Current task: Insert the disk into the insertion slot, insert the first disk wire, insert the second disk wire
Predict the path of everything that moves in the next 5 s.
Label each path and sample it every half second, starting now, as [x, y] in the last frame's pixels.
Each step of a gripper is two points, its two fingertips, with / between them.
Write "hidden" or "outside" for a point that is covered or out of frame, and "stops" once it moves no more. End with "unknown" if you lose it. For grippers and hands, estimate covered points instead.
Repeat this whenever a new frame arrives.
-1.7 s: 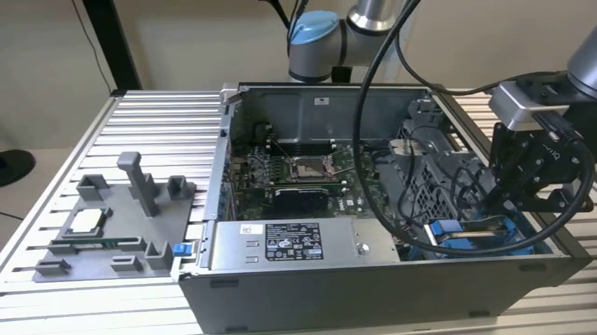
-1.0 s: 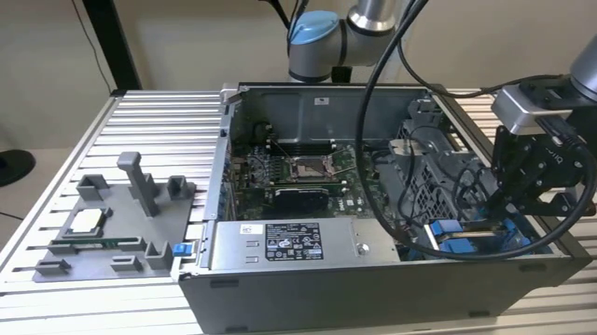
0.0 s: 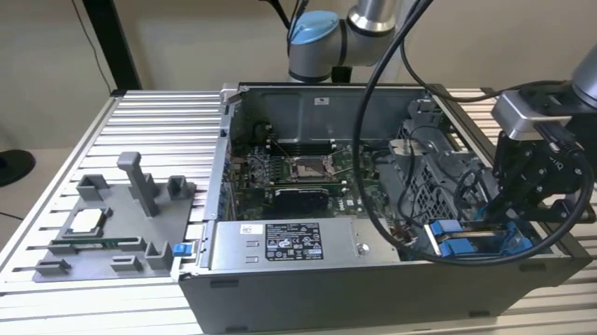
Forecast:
gripper: [498, 214]/[498, 214] [496, 215]/[496, 215] [495, 216]/[495, 216] [495, 216]/[495, 216] [494, 216]/[494, 216] [493, 216]/[493, 216] [493, 215]/[493, 215] [493, 215]/[493, 215] [492, 217]/[492, 217] [484, 201]/[503, 232] [482, 181]/[516, 237]

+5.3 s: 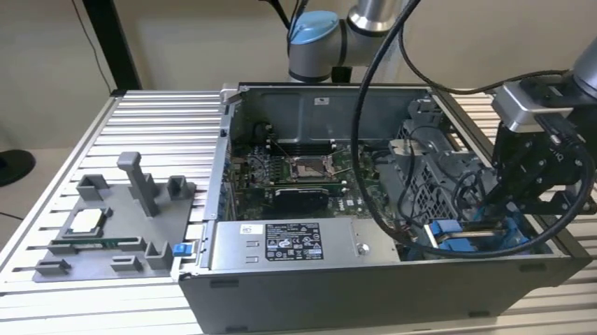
gripper: [485, 175]/[520, 232] [491, 165]/[528, 222] [498, 154]/[537, 211] [499, 151]/[539, 209] [500, 150]/[539, 207] [500, 147]/[539, 203] [501, 148]/[539, 202] [500, 148]/[538, 202] [498, 146]/[534, 201] [497, 147]/[534, 201] [506, 179]/[506, 179]

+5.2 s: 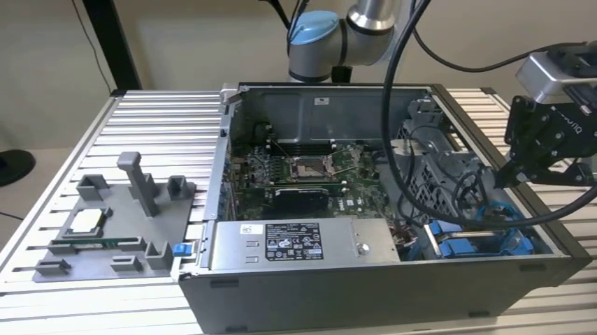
gripper: [506, 179]/[506, 179] [508, 176]/[508, 176] [501, 171]/[501, 171] [491, 173]/[491, 173] [486, 181]/[486, 181] [490, 192]/[490, 192] [494, 201]/[494, 201] stops

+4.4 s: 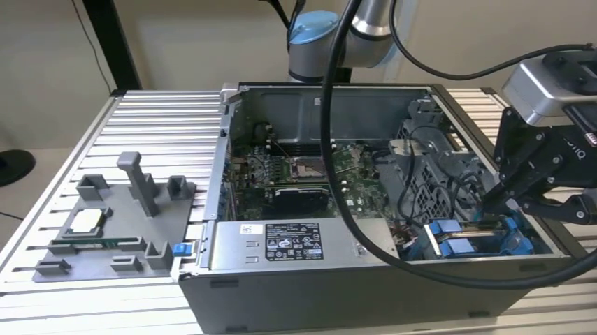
gripper: [495, 204]/[495, 204] [494, 205]/[494, 205] [491, 209]/[491, 209] [484, 207]/[484, 207] [478, 203]/[478, 203] [478, 206]/[478, 206] [479, 209]/[479, 209] [482, 211]/[482, 211] stops

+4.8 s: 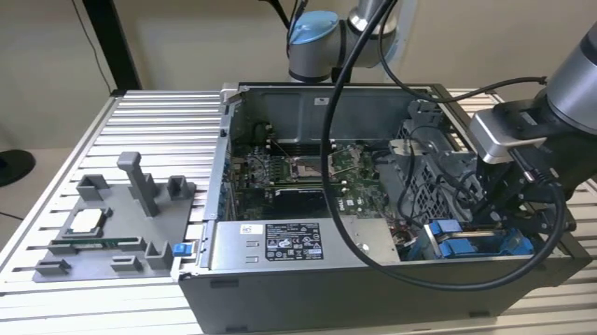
gripper: [483, 215]/[483, 215] [483, 215]/[483, 215] [483, 215]/[483, 215] [483, 216]/[483, 216] [483, 216]/[483, 216] [483, 216]/[483, 216] [482, 216]/[482, 216] [482, 216]/[482, 216] [475, 200]/[494, 233] [473, 181]/[508, 241] [481, 169]/[518, 229]

